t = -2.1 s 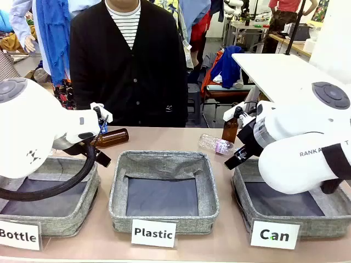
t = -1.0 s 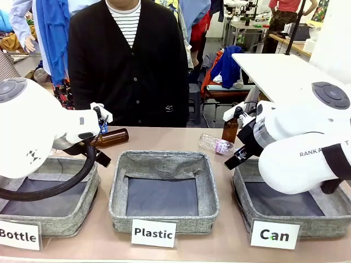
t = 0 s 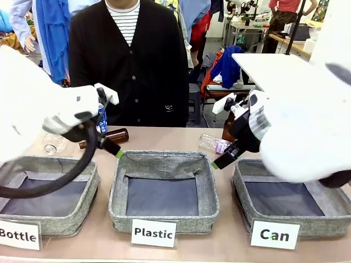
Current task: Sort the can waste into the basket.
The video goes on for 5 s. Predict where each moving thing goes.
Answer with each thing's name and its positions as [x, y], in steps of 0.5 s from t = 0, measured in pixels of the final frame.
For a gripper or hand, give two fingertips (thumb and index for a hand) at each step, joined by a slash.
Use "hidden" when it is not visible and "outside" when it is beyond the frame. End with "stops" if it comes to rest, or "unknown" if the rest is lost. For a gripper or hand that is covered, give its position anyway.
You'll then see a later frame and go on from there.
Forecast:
large clear plastic bottle: [61, 133] [61, 133] [61, 133] [61, 133] [61, 134] [61, 119] [89, 118] [135, 141] [159, 180] [155, 205] [157, 205]
hand on the left: outside outside [86, 106]/[72, 112] [68, 124]/[39, 128] [71, 128]/[43, 133] [74, 115]/[47, 126] [98, 110]/[82, 122] [136, 130]/[138, 141] [155, 155]/[167, 165] [150, 155]/[163, 166] outside
robot's left gripper: [120, 154]/[100, 143] [51, 119]/[46, 119] outside outside outside outside stops
robot's right gripper: [231, 150]/[214, 164] [297, 125]/[294, 132] outside outside outside [339, 120]/[316, 119] [341, 119]/[315, 130] outside/[325, 129] [339, 120]/[317, 131] [317, 114]/[304, 126] [306, 119]/[296, 129]

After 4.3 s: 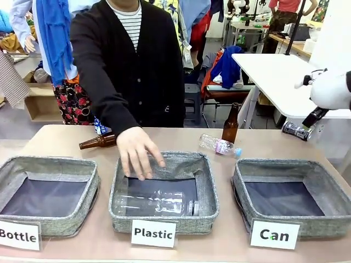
crushed black can: [297, 130] [297, 130] [297, 130] [297, 130] [297, 130] [297, 117] [304, 134] [313, 159] [313, 175] [307, 185] [301, 194]
brown glass bottle: [230, 125] [230, 125] [230, 125] [230, 125] [230, 125] [230, 125] [230, 125] [230, 125] [215, 117] [190, 104] [165, 92]
hand on the left: [150, 155]/[163, 166] outside outside outside outside outside outside outside outside outside [116, 75]/[116, 78]
hand on the right: outside outside outside outside outside outside outside [226, 111]/[248, 99] [210, 104]/[228, 94] [182, 91]/[195, 86] [155, 78]/[161, 79]
robot's right gripper: [320, 116]/[304, 128] [310, 115]/[299, 126] [305, 126]/[296, 135] [303, 132]/[298, 136] [300, 134]/[299, 135] [298, 123]/[296, 125] [306, 119]/[306, 122] [316, 168]/[320, 175] [320, 160]/[330, 182] [322, 163]/[332, 183] [313, 143]/[317, 152]

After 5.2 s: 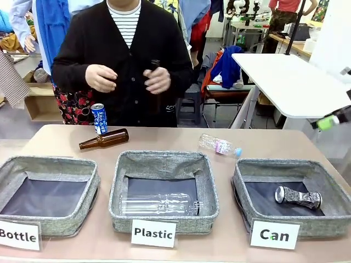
brown glass bottle: [155, 87] [131, 85] [107, 84] [61, 146] [38, 190] [25, 209] [29, 206] [28, 207] [23, 209] stops
hand on the left: [116, 75]/[116, 78] [112, 80]/[115, 87] [108, 85]/[115, 95] [59, 136]/[54, 160] [42, 181]/[24, 202] [41, 191]/[23, 205] [57, 122]/[50, 129] [93, 113]/[92, 122] outside outside outside
hand on the right: [144, 73]/[148, 76] [129, 72]/[129, 77] [114, 70]/[110, 79] [148, 110]/[148, 121] outside outside outside outside outside outside [138, 101]/[138, 107]
robot's left gripper: outside outside outside outside outside outside outside outside [29, 100]/[24, 96] [52, 117]/[38, 101] [50, 110]/[36, 97]
robot's right gripper: [311, 128]/[318, 127] [289, 110]/[294, 89] [297, 115]/[302, 98] stops

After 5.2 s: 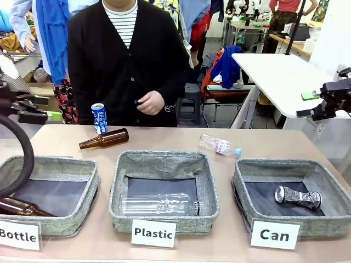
brown glass bottle: [106, 139] [106, 139] [106, 139] [106, 139] [99, 137] [64, 153] [60, 182] [56, 189] [51, 198] [49, 199] [49, 200]
hand on the right: [138, 101]/[138, 107] [112, 117]/[113, 124] [108, 126]/[107, 135] [104, 132]/[102, 142] [97, 131]/[93, 140] [60, 144]/[56, 155] [53, 173]/[51, 186] [77, 144]/[81, 152] [139, 112]/[141, 117] [166, 125]/[168, 128] outside
robot's left gripper: [58, 115]/[47, 100] [66, 117]/[61, 102] outside outside outside outside outside outside outside [45, 117]/[49, 105] [79, 124]/[79, 115]

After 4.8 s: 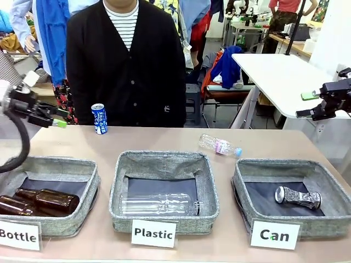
blue drink can: [99, 119] [99, 119] [99, 119] [99, 118] [98, 117] [76, 115] [24, 112] hidden hidden hidden [71, 138]
small plastic bottle with blue cap: [219, 146] [219, 146] [219, 146] [219, 146] [219, 147] [216, 143] [208, 130] [174, 141] [169, 157] [170, 174] [171, 185]
hand on the right: outside outside [170, 115]/[171, 121] [184, 128]/[192, 129] [201, 143]/[218, 139] [207, 148]/[229, 142] [196, 135]/[219, 134] [172, 140]/[180, 150] [161, 135]/[166, 146] [152, 128]/[158, 137] [152, 120]/[157, 126]
robot's left gripper: [67, 125]/[69, 115] [91, 122]/[86, 115] [99, 123]/[92, 116] [105, 123]/[99, 116] [108, 121]/[106, 117] [103, 113]/[102, 111] [40, 121]/[41, 121] outside [4, 154]/[6, 154] [90, 159]/[91, 159] [76, 153]/[77, 152]
robot's right gripper: [296, 115]/[301, 98] [296, 115]/[301, 98] [296, 115]/[301, 98] [296, 115]/[301, 98] [296, 115]/[301, 98] [296, 115]/[301, 98] [296, 115]/[301, 98] [296, 115]/[301, 98] [296, 115]/[301, 98] [332, 115]/[335, 96] [336, 116]/[343, 96]

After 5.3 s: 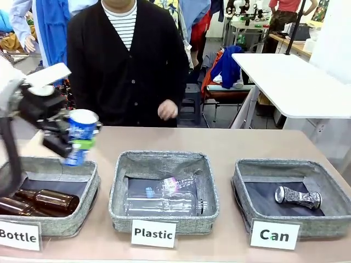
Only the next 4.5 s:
blue drink can: [80, 137] [205, 140] [286, 167] [297, 170] [299, 175] [284, 184] [270, 193] [269, 196] stops
robot's left gripper: [95, 152]/[96, 151] [219, 152]/[219, 151] [305, 180]/[305, 180] [321, 184]/[320, 183] [317, 188]/[317, 177] [313, 188]/[313, 171] [302, 176]/[303, 149] [265, 145]/[261, 123] [160, 91]/[159, 89] [56, 100]/[67, 107]
robot's right gripper: outside outside outside outside outside outside outside outside [311, 131]/[324, 114] [263, 117]/[267, 96]

